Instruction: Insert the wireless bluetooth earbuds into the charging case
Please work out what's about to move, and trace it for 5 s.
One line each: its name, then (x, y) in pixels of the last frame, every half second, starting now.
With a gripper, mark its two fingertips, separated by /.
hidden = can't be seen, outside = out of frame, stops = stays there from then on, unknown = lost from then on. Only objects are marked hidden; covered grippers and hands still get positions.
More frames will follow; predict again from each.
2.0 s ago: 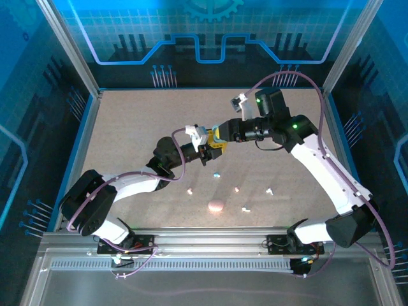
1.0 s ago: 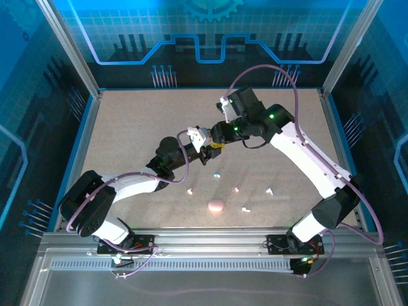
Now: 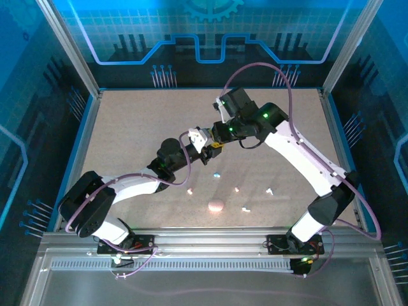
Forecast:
blue charging case: (215, 134) (216, 134) (216, 134) (216, 134) (217, 134) (218, 134) (218, 134) (218, 133) (218, 132) (213, 129) (200, 120)
first blue earbud: hidden hidden hidden hidden (214, 136) (215, 136) (215, 136) (214, 136) (215, 135) (210, 132) (197, 125)
robot's left gripper: (219, 133)/(224, 140) (219, 133)/(224, 140) (219, 133)/(224, 141) (219, 134)/(224, 141) (219, 134)/(224, 141) (220, 134)/(225, 141) (220, 134)/(224, 142) (219, 134)/(224, 142) (219, 133)/(224, 141) (216, 132)/(221, 140) (198, 120)/(205, 126)
robot's right gripper: (216, 135)/(219, 134) (217, 135)/(220, 134) (217, 134)/(220, 134) (218, 133)/(221, 133) (220, 132)/(224, 131) (222, 133)/(226, 132) (224, 133)/(228, 132) (224, 133)/(228, 132) (221, 135)/(230, 132) (249, 126)/(258, 126) (227, 160)/(234, 161)

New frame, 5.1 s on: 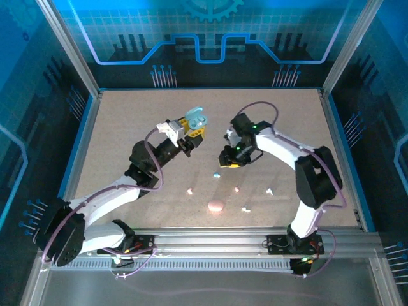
blue charging case: (196, 119) (196, 119) (197, 120) (197, 120) (197, 120) (196, 120) (196, 120) (199, 122) (204, 125) (216, 131) (221, 135)
first blue earbud: (194, 124) (193, 124) (194, 126) (194, 126) (194, 126) (194, 125) (193, 125) (196, 127) (201, 129) (213, 135) (216, 138)
second blue earbud: (217, 175) (217, 175) (217, 177) (214, 181) (213, 182) (213, 183) (214, 183) (221, 165) (228, 145) (229, 135) (221, 138)
robot's left gripper: (197, 119)/(203, 126) (196, 121)/(203, 127) (197, 122)/(204, 128) (197, 122)/(204, 128) (197, 122)/(204, 128) (196, 121)/(203, 128) (196, 121)/(203, 128) (196, 121)/(203, 128) (202, 127)/(208, 133) (215, 133)/(221, 139) (222, 134)/(227, 141)
robot's right gripper: (222, 165)/(229, 166) (210, 168)/(217, 167) (212, 176)/(217, 175) (212, 179)/(217, 178) (209, 178)/(215, 176) (209, 182)/(214, 179) (211, 183)/(215, 181) (218, 168)/(221, 168) (227, 139)/(229, 140) (228, 130)/(229, 131) (219, 133)/(221, 134)

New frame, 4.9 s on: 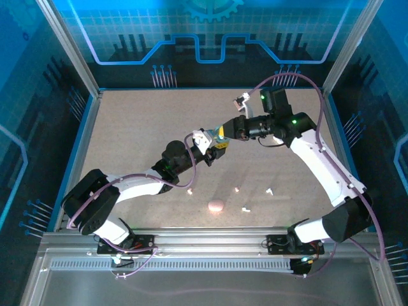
second blue earbud: (221, 138) hidden hidden hidden hidden hidden (230, 138) hidden hidden hidden hidden
robot's left gripper: (221, 134)/(227, 141) (223, 133)/(228, 141) (223, 134)/(229, 141) (223, 134)/(229, 141) (223, 133)/(228, 140) (227, 136)/(232, 144) (227, 135)/(231, 143) (227, 134)/(231, 141) (226, 132)/(232, 142) (214, 129)/(229, 148) (188, 124)/(208, 135)
robot's right gripper: (219, 133)/(222, 133) (218, 135)/(221, 135) (217, 135)/(221, 135) (217, 136)/(223, 135) (219, 133)/(226, 132) (235, 109)/(245, 110) (225, 124)/(234, 125) (228, 134)/(233, 139) (228, 135)/(230, 137) (233, 132)/(236, 134) (225, 131)/(228, 134)

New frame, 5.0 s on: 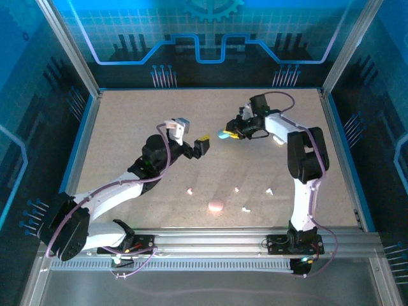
blue charging case: (224, 134) (216, 139) (216, 139) (216, 140) (216, 140) (216, 140) (216, 140) hidden hidden hidden hidden
pink charging case: (216, 205) (216, 205) (216, 205) (216, 205) (216, 205) (216, 205) (216, 200) (217, 175) (217, 149) (219, 140) (221, 135)
robot's left gripper: (189, 124)/(208, 135) (181, 125)/(201, 130) (179, 125)/(199, 130) (171, 124)/(191, 125) (170, 128)/(189, 127) (170, 128)/(189, 127) (170, 129)/(190, 128) (178, 127)/(196, 128) (207, 128)/(218, 131) (214, 134)/(221, 136) (219, 135)/(222, 136)
robot's right gripper: (225, 131)/(228, 134) (215, 136)/(220, 139) (220, 135)/(228, 139) (223, 171)/(233, 165) (219, 204)/(224, 189) (216, 209)/(219, 192) (215, 209)/(217, 197) (214, 191)/(217, 182) (216, 151)/(221, 143) (216, 144)/(221, 136) (215, 141)/(221, 131)

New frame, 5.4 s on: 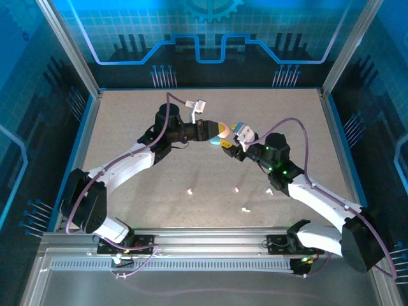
pink charging case: (223, 131) (223, 130) (222, 128) (217, 132) (217, 135) (217, 138) stops
robot's left gripper: (221, 128)/(224, 128) (221, 128)/(224, 128) (220, 127)/(224, 127) (213, 128)/(219, 136) (215, 133)/(217, 145) (214, 137)/(216, 149) (215, 135)/(216, 146) (215, 137)/(216, 147) stops
robot's right gripper: (222, 139)/(230, 128) (221, 137)/(229, 127) (221, 134)/(227, 126) (219, 140)/(222, 132) (220, 146)/(221, 139) stops

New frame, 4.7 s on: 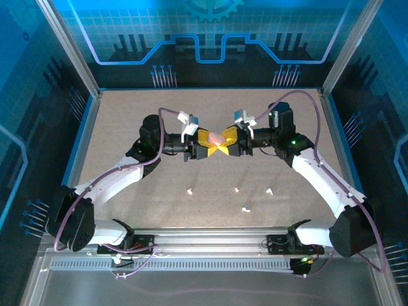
pink charging case: (216, 138) (215, 139) (215, 139) (217, 139) (217, 140) (217, 140) (216, 139) (216, 135) (215, 131) (212, 128) (208, 126)
robot's left gripper: (216, 139)/(216, 147) (216, 140)/(216, 147) (215, 141)/(216, 148) (216, 142)/(216, 149) (217, 142)/(217, 149) (219, 142)/(219, 152) (219, 144)/(219, 152) (219, 140)/(220, 148) (217, 136)/(219, 143) (213, 132)/(216, 139) (210, 129)/(214, 136)
robot's right gripper: (220, 146)/(220, 138) (220, 147)/(220, 139) (220, 145)/(221, 136) (220, 138)/(222, 131) (220, 134)/(220, 131) (219, 134)/(219, 132) (218, 135)/(219, 132) (219, 132)/(222, 124) (229, 123)/(237, 113) (250, 137)/(258, 138) (234, 181)/(243, 182)

